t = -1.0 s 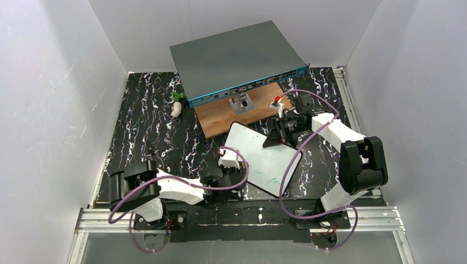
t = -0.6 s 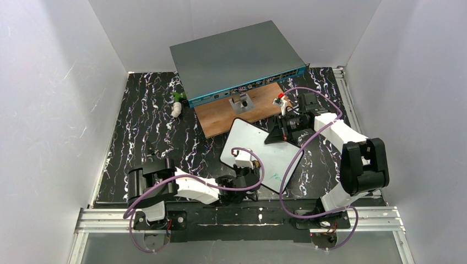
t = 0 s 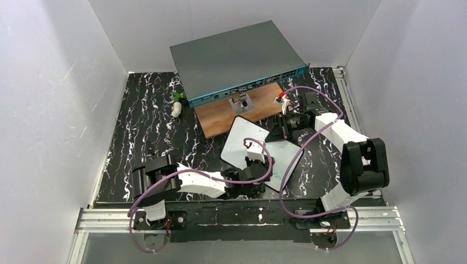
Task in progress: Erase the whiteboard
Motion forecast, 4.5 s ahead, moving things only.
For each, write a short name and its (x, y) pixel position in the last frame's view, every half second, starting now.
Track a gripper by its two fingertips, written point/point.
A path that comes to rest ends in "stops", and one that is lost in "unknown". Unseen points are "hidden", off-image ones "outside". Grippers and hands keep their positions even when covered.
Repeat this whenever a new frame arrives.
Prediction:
yellow and black eraser: (263, 159) (258, 156) (233, 152) (236, 148) (261, 155) (280, 166) (274, 165) (261, 160) hidden hidden
robot's left gripper: (269, 163)/(271, 164) (258, 159)/(260, 159) (231, 156)/(233, 156) (238, 153)/(240, 153) (267, 160)/(269, 161) (285, 172)/(287, 173) (269, 168)/(272, 168) (255, 165)/(257, 166) (266, 166)/(268, 167) (289, 174)/(291, 175)

